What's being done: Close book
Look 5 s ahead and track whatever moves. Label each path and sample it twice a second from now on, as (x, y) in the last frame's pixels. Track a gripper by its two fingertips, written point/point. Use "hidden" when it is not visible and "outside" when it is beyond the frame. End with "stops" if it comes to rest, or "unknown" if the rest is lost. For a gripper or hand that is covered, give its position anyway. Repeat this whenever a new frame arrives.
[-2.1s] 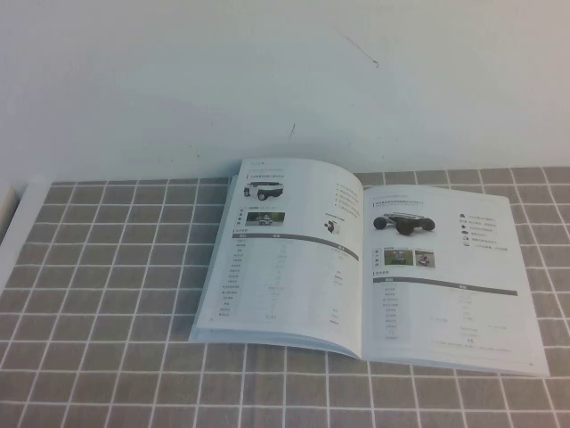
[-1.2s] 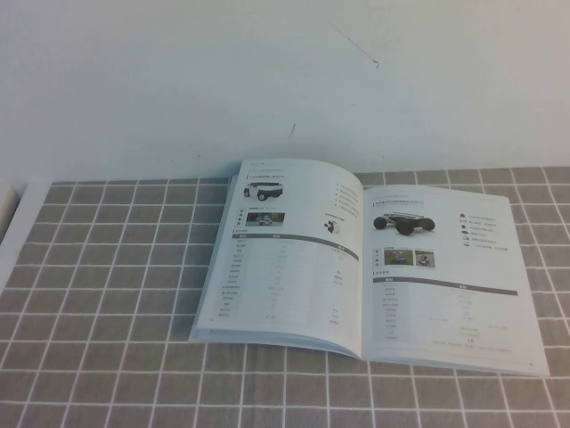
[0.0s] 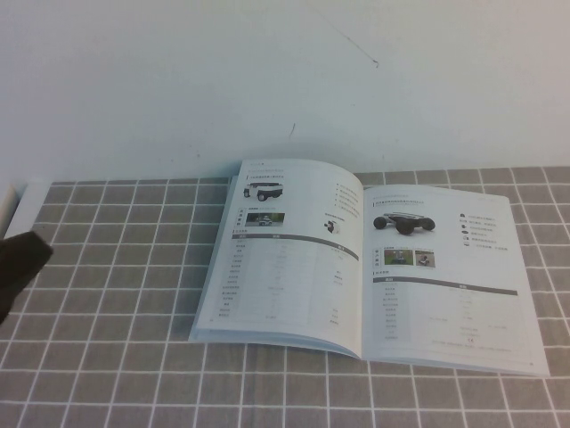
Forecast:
left gripper: (46, 244)/(7, 305) (154, 251)/(138, 294) (216, 279)/(200, 315) (267, 312)/(245, 345) (311, 345)/(291, 367) (321, 337)/(298, 361) (312, 308)/(296, 328) (295, 283)/(291, 300) (211, 281)/(212, 296) (171, 256)/(170, 271) (132, 230)/(128, 247)

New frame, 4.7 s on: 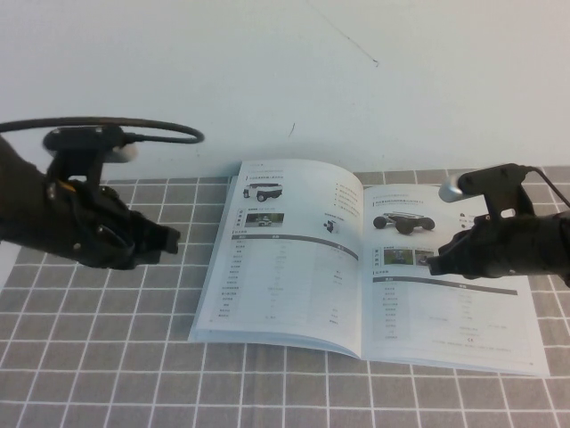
left gripper: (179, 235)/(176, 251) (101, 227)/(95, 245) (123, 56)/(125, 70) outside outside (161, 138)/(174, 150) (244, 281)/(255, 291) (272, 322)/(283, 331) (259, 312)/(269, 319) (259, 300)/(269, 306) (263, 308)/(273, 313)

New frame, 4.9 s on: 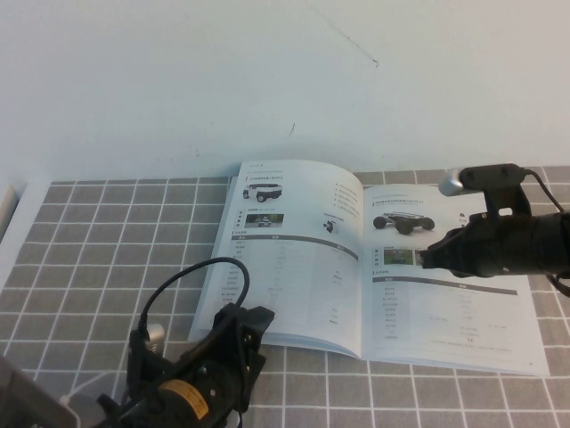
left gripper: (264, 309)/(273, 314) (260, 306)/(271, 311) (257, 303)/(268, 308) (260, 303)/(270, 309) (264, 304)/(274, 310) (252, 290)/(260, 302) (221, 253)/(216, 286) (181, 233)/(176, 264) (140, 220)/(138, 242) (131, 217)/(129, 233) (173, 230)/(165, 244)
right gripper: (420, 253)/(423, 266) (420, 254)/(423, 267) (420, 255)/(423, 267) (420, 256)/(423, 268) (420, 257)/(422, 269) (414, 258)/(418, 273) (398, 265)/(403, 279) (398, 267)/(402, 280) (402, 267)/(406, 281) (406, 271)/(411, 285) (411, 280)/(416, 295)

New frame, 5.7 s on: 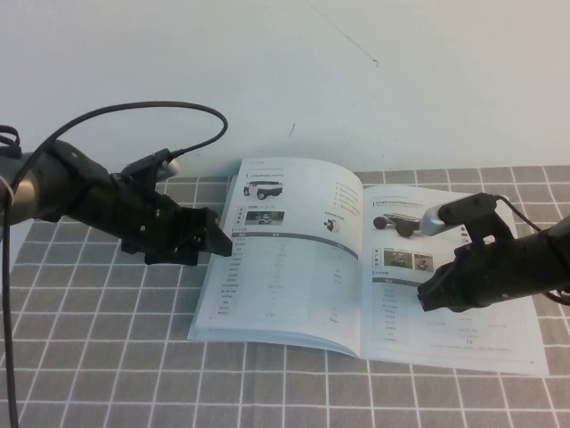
robot catalog book: (366, 268) (370, 267) (388, 250) (409, 252) (452, 259) (453, 269) (454, 279) stops
left gripper: (231, 250)/(215, 259) (252, 252)/(228, 266) (289, 178)/(278, 201) (348, 176)/(335, 189) (475, 202)/(452, 225) (454, 234)/(437, 238) (433, 266)/(422, 251) (416, 213)/(407, 198) (320, 117)/(322, 93) (184, 148)/(184, 81) (112, 238)/(103, 137)
right gripper: (418, 293)/(424, 309) (418, 293)/(424, 309) (418, 293)/(424, 309) (444, 180)/(453, 214) (538, 32)/(537, 53) (534, 81)/(535, 101) (530, 129)/(533, 149) outside outside outside outside

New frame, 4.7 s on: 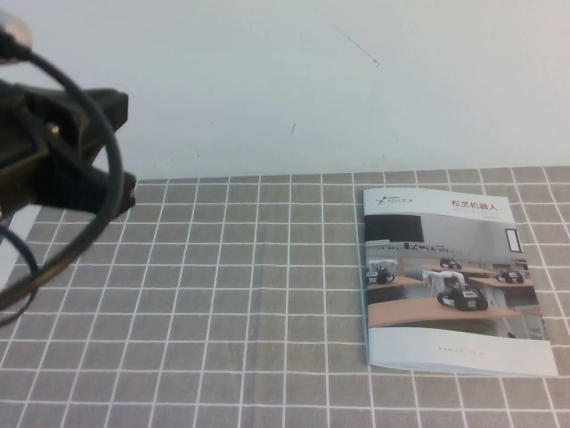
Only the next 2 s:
left gripper: (134, 192)/(126, 103) (97, 269)/(87, 159) (61, 346)/(48, 216) outside outside

